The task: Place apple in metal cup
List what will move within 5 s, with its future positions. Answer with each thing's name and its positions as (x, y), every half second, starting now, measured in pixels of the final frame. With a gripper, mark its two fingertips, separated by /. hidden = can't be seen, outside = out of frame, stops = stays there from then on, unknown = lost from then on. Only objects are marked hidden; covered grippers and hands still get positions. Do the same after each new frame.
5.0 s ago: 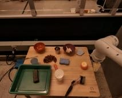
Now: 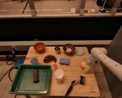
red-yellow apple: (84, 66) (82, 64) (81, 62) (79, 60) (77, 58) (75, 57) (73, 55) (71, 53) (70, 51) (68, 49) (66, 48)
robot's right gripper: (83, 70)/(81, 60) (83, 68)/(82, 64) (82, 65)/(82, 64) (81, 62)/(81, 61) (78, 58)/(78, 57) (76, 55)/(75, 54) (72, 52)/(72, 52) (70, 51)/(70, 50) (68, 50)/(68, 49) (66, 49)/(66, 48) (63, 48)/(63, 48)

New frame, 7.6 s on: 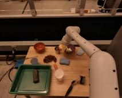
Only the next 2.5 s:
red-yellow apple: (62, 47) (61, 47) (59, 47) (58, 46) (57, 46) (57, 46)
robot's right gripper: (60, 48)/(59, 47) (58, 48)/(58, 47) (56, 47)/(56, 46) (55, 48)/(55, 44) (55, 51)/(54, 41) (55, 51)/(53, 41)

